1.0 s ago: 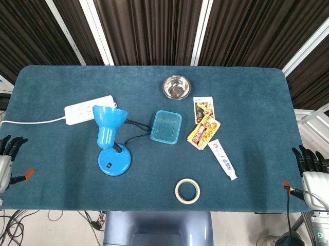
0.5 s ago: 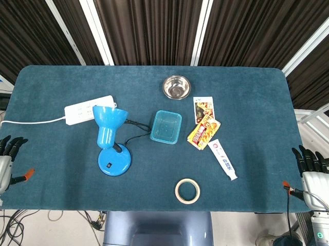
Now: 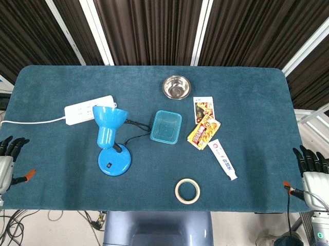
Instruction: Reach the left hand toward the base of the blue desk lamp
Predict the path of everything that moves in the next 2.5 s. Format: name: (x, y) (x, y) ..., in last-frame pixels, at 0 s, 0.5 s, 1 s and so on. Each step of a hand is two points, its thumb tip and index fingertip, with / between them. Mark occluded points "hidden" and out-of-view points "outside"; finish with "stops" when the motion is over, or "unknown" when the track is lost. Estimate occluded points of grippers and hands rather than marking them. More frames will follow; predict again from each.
left robot hand: (35, 171)/(29, 140) (53, 173)/(57, 149) (84, 177)/(94, 164) (95, 177)/(105, 165) (99, 177)/(109, 165) (97, 174)/(106, 160)

